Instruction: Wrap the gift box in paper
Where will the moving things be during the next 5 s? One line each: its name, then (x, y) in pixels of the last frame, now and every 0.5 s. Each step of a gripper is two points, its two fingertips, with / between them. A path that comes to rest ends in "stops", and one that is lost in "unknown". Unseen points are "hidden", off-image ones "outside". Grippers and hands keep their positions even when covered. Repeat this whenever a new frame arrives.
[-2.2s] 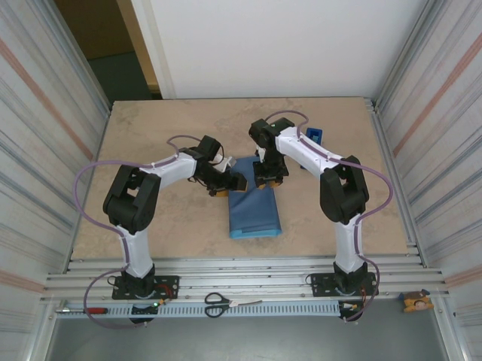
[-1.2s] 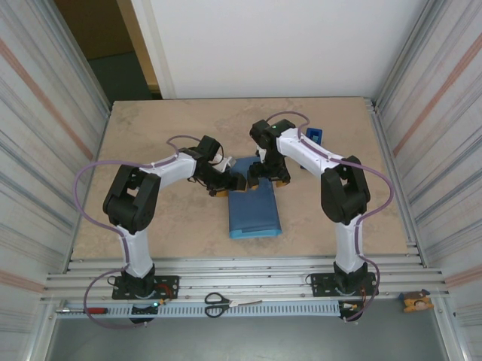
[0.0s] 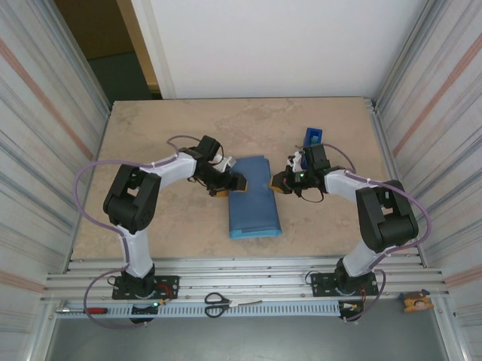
gift box in blue paper: (253, 197) (253, 197) (253, 197) (254, 197) (254, 196) (252, 193) (249, 188) stops
robot's left gripper: (230, 195)/(245, 192) (230, 195)/(245, 192) (230, 195)/(245, 192) (229, 193)/(247, 189) (225, 196)/(243, 191) (228, 192)/(243, 185) (222, 179)/(238, 170) (224, 175)/(239, 166) (228, 169)/(241, 161) (219, 173)/(236, 164) (218, 183)/(235, 177)
robot's right gripper: (269, 185)/(269, 185) (270, 183)/(270, 183) (271, 187)/(272, 188) (267, 184)/(284, 192) (265, 194)/(282, 202) (260, 186)/(272, 194) (258, 174)/(271, 184) (258, 174)/(273, 185) (256, 169)/(268, 178) (263, 176)/(282, 184) (270, 196)/(285, 198)

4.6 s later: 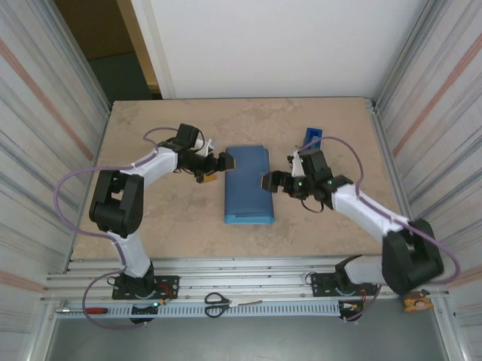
robot's left gripper: (217, 176)/(234, 168) (220, 182)/(237, 177) (223, 184)/(239, 180) (224, 185)/(239, 180) (223, 184)/(239, 179) (221, 159)/(236, 151) (225, 164)/(237, 157) (228, 165)/(238, 159) (228, 167)/(237, 162) (220, 157)/(236, 149) (221, 187)/(237, 180)
robot's right gripper: (264, 183)/(284, 187) (268, 198)/(282, 200) (265, 206)/(278, 206) (263, 204)/(276, 203) (262, 198)/(279, 196) (262, 155)/(277, 160) (259, 159)/(272, 165) (259, 160)/(269, 165) (259, 162)/(269, 167) (261, 152)/(279, 158) (261, 194)/(279, 199)

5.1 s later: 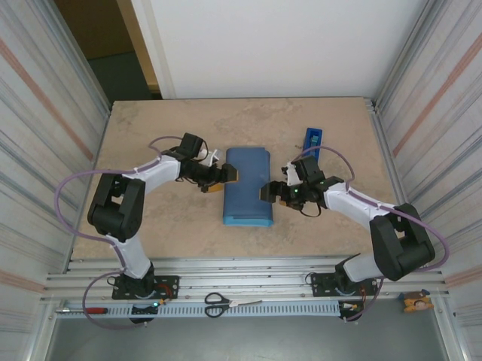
robot's right gripper: (261, 197)/(279, 201) (259, 207)/(273, 207) (260, 206)/(273, 205) (262, 204)/(276, 202) (263, 205)/(276, 202) (263, 205)/(276, 202) (262, 206)/(277, 202) (264, 203)/(277, 201) (266, 204)/(276, 202) stops

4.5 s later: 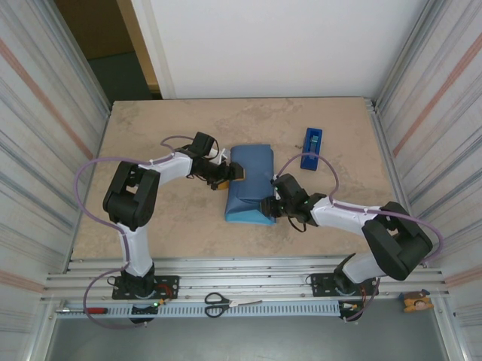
robot's right gripper: (264, 205)/(275, 204) (267, 206)/(274, 205) (268, 207)/(275, 207) (270, 206)/(276, 206) (271, 206)/(272, 206) (269, 208)/(275, 208) (272, 209)/(273, 209) (270, 211)/(274, 211) (270, 212)/(274, 212) (271, 214)/(274, 215) (268, 213)/(281, 211)

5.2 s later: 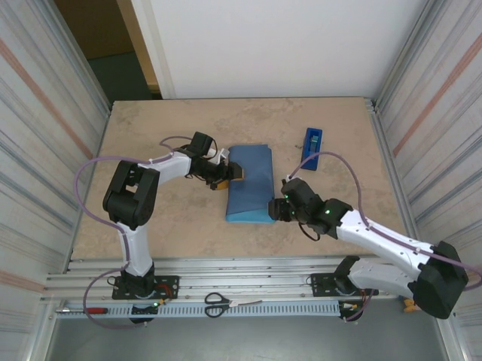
robot's right gripper: (272, 206)/(286, 205) (266, 199)/(280, 198) (271, 204)/(278, 203) (273, 204)/(274, 204) (272, 204)/(275, 204) (274, 208)/(274, 208) (274, 213)/(275, 213) (275, 218)/(275, 218) (282, 213)/(296, 212) (266, 182)/(289, 188) (258, 180)/(277, 187)

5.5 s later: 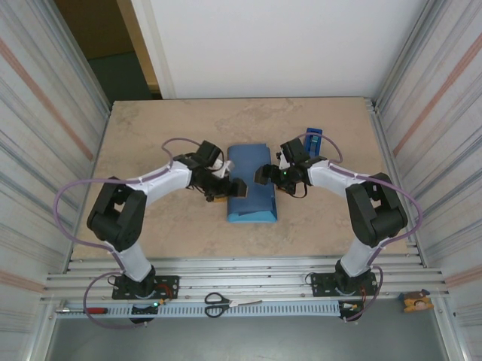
robot's left gripper: (227, 198)/(245, 196) (226, 209)/(241, 210) (229, 202)/(243, 203) (228, 204)/(240, 204) (228, 205)/(238, 205) (224, 205)/(236, 204) (223, 208)/(234, 208) (225, 209)/(232, 209) (226, 208)/(233, 208) stops

